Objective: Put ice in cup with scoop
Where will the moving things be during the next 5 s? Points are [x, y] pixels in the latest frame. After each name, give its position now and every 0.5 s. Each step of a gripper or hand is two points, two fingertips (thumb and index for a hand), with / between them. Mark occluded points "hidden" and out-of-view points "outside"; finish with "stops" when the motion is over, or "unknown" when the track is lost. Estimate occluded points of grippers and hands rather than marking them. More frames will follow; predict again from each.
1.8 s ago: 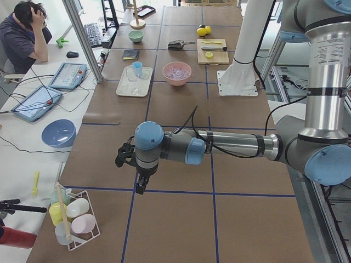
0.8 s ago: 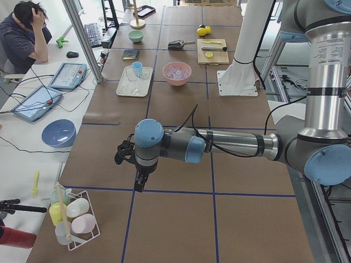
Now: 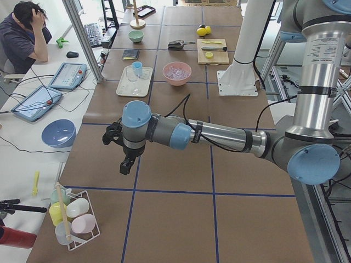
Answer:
person's hand: [33, 9]/[39, 11] [33, 10]/[39, 12] [30, 13]/[35, 12] [26, 16]/[31, 12] [23, 19]/[27, 12] [27, 21]/[28, 15] [31, 23]/[29, 19] [29, 17]/[30, 15] [27, 10]/[32, 9] [25, 8]/[31, 7] [24, 9]/[29, 6]
robot's left gripper: [126, 172]/[137, 154] [116, 152]/[130, 137] [123, 129]/[139, 119] [137, 103]/[152, 99] [154, 93]/[168, 91] [162, 91]/[175, 91] [163, 88]/[176, 88] stops
robot's right gripper: [176, 4]/[176, 0] [175, 4]/outside [175, 5]/[174, 1] [174, 8]/[173, 4] [173, 14]/[172, 9] [175, 18]/[174, 14] [179, 27]/[179, 24] [186, 39]/[186, 34] [190, 46]/[191, 41] [192, 47]/[192, 44] [191, 44]/[191, 43]

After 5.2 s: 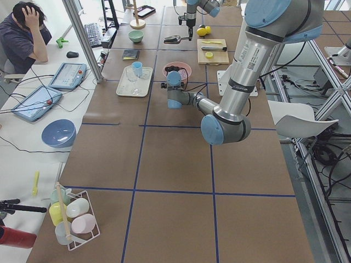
metal scoop: [175, 39] [172, 37] [174, 40] [177, 44] [183, 48] [184, 52] [184, 54] [184, 58] [183, 61] [183, 64] [182, 66]
person's hand: [23, 9]/[28, 6] [23, 9]/[27, 6] [22, 9]/[26, 6] [21, 12]/[24, 7] [17, 18]/[21, 9] [20, 20]/[23, 11] [25, 20]/[28, 13] [31, 23]/[30, 17] [36, 26]/[31, 21] [36, 25]/[36, 18] [38, 24]/[41, 16]
robot's right gripper: [189, 41]/[189, 40] [187, 35]/[186, 34] [188, 37]/[186, 36] [192, 36]/[191, 35] [197, 36]/[195, 34] [197, 37]/[194, 35] [196, 38]/[193, 37] [195, 41]/[193, 39] [193, 47]/[191, 45] [192, 52]/[190, 51] [191, 56]/[188, 55]

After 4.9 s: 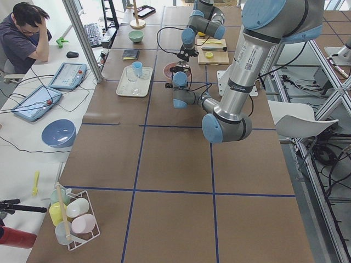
metal scoop: [182, 66] [182, 66] [180, 64] [178, 61] [172, 54] [163, 44] [154, 45] [146, 47] [145, 48] [146, 48] [147, 47]
person's hand: [37, 25]/[40, 16] [42, 22]/[43, 15] [48, 29]/[50, 24] [54, 38]/[57, 35] [57, 41]/[60, 40] stops
robot's right gripper: [191, 56]/[189, 54] [190, 57]/[188, 56] [190, 56]/[187, 55] [189, 56]/[186, 54] [186, 50]/[184, 49] [180, 41]/[178, 40] [170, 40]/[169, 38] [163, 42]/[162, 40] [160, 44]/[159, 42] [163, 39]/[162, 37] [163, 35]/[161, 33]

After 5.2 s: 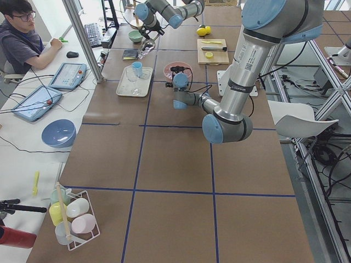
metal scoop: [148, 47] [146, 45] [145, 44] [146, 42] [146, 41] [150, 37] [159, 30] [168, 23] [171, 27] [174, 32] [176, 36]
robot's right gripper: [162, 34]/[160, 32] [159, 31]/[157, 30] [159, 30]/[157, 28] [159, 30]/[157, 28] [159, 29]/[157, 28] [165, 23]/[163, 21] [178, 18]/[177, 16] [186, 21]/[185, 19] [187, 26]/[186, 24] [190, 32]/[190, 31] [192, 41]/[192, 39]

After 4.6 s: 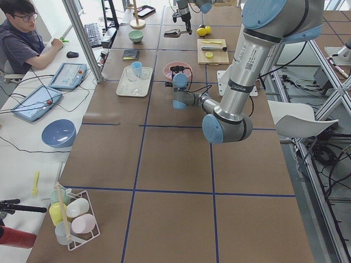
metal scoop: [175, 33] [177, 37] [179, 41] [180, 43] stops
robot's left gripper: [169, 85]/[181, 85] [168, 85]/[181, 85] [168, 85]/[181, 85] [168, 85]/[181, 85] [168, 85]/[181, 85] [168, 85]/[180, 84] [166, 87]/[178, 86] [158, 95]/[171, 94] [139, 108]/[153, 107] [114, 139]/[130, 133] [112, 170]/[126, 155]
robot's right gripper: [190, 34]/[190, 33] [193, 41]/[193, 40] [194, 43]/[194, 42] [195, 44]/[195, 42] [194, 45]/[194, 42] [188, 41]/[188, 34] [177, 28]/[177, 22] [174, 12]/[172, 7] [178, 2]/outside stops

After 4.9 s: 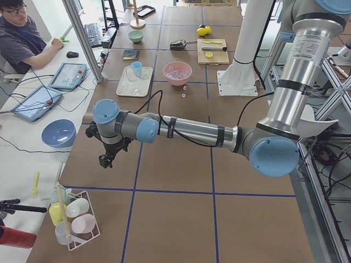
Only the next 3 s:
robot's left gripper: [110, 165]/[124, 151] [137, 195]/[145, 175] [145, 192]/[151, 171] stops

